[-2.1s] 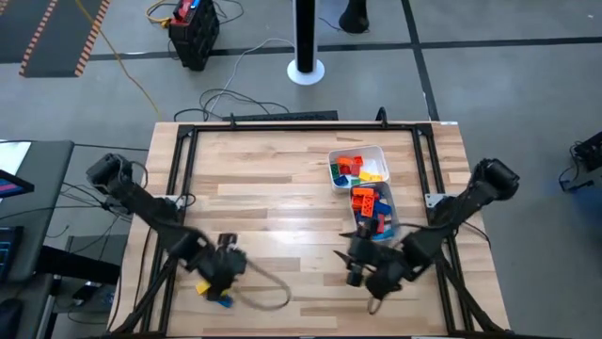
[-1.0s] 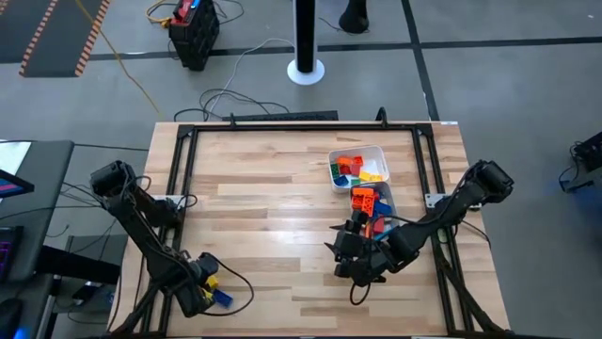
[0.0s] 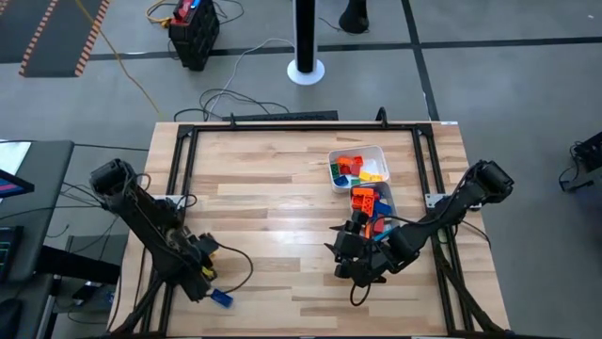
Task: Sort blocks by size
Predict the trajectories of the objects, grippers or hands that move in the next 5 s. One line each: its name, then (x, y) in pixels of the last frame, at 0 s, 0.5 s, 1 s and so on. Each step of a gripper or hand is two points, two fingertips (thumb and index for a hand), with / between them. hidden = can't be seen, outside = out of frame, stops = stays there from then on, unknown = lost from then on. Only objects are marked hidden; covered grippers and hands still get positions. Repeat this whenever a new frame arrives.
yellow block: (210, 255) (210, 254) hidden hidden hidden (337, 208) (367, 211) (370, 228) stops
robot's left gripper: (197, 244)/(203, 255) (200, 245)/(207, 255) (207, 242)/(211, 252) (236, 234)/(238, 242) (299, 207)/(300, 215) (348, 203)/(348, 211) (378, 210)/(377, 218) (371, 206)/(369, 221) (314, 217)/(312, 231) (247, 292)/(240, 307) (232, 293)/(227, 307)
robot's right gripper: (324, 243)/(330, 227) (324, 243)/(330, 227) (324, 243)/(330, 227) (332, 241)/(337, 225) (347, 239)/(354, 223) (354, 223)/(365, 209) (355, 228)/(366, 213) (357, 232)/(368, 217) (359, 250)/(367, 233) (343, 245)/(351, 229) (340, 247)/(348, 231)

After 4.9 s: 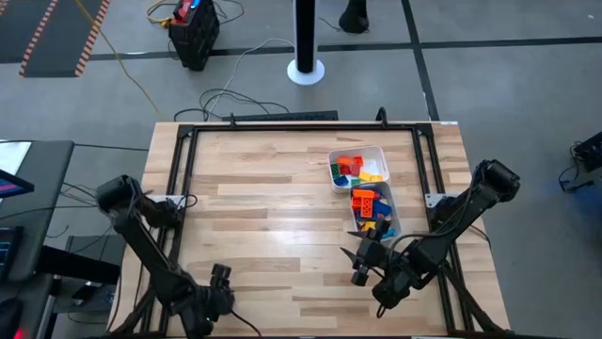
blue block: hidden hidden hidden (242, 274) hidden (334, 211) (373, 213) (384, 227) stops
robot's left gripper: (234, 293)/(229, 307) (225, 293)/(220, 307) (224, 287)/(219, 301) (235, 281)/(233, 289) (284, 239)/(283, 246) (332, 212)/(331, 219) (374, 205)/(373, 213) (374, 202)/(373, 217) (326, 204)/(326, 217) (273, 207)/(275, 220) (254, 209)/(255, 221)
robot's right gripper: (341, 247)/(348, 230) (340, 247)/(348, 231) (340, 247)/(348, 231) (340, 247)/(347, 231) (358, 245)/(366, 229) (358, 229)/(369, 214) (362, 239)/(372, 223) (364, 241)/(373, 225) (374, 239)/(383, 223) (385, 207)/(392, 195) (394, 186)/(399, 179)

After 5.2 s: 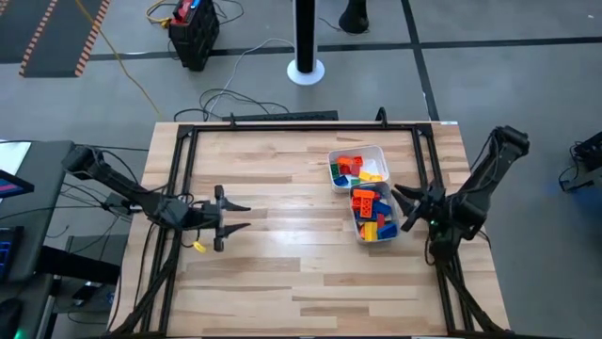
robot's left gripper: (251, 210)/(251, 223) (250, 208)/(251, 221) (250, 210)/(250, 224) (251, 214)/(251, 226) (247, 223)/(246, 235) (240, 224)/(237, 236) (234, 238)/(229, 250) (240, 223)/(237, 235) stops
robot's right gripper: (393, 187)/(397, 181) (390, 174)/(396, 170) (386, 161)/(391, 157) (374, 172)/(377, 167) (378, 178)/(380, 172) stops

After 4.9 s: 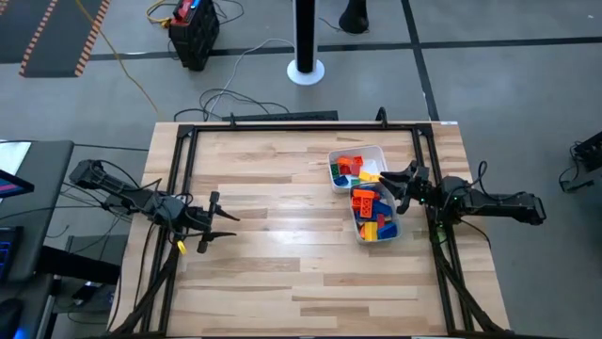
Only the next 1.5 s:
human hand: outside (0, 322)/(10, 315) (0, 311)/(12, 303) (0, 310)/(13, 302)

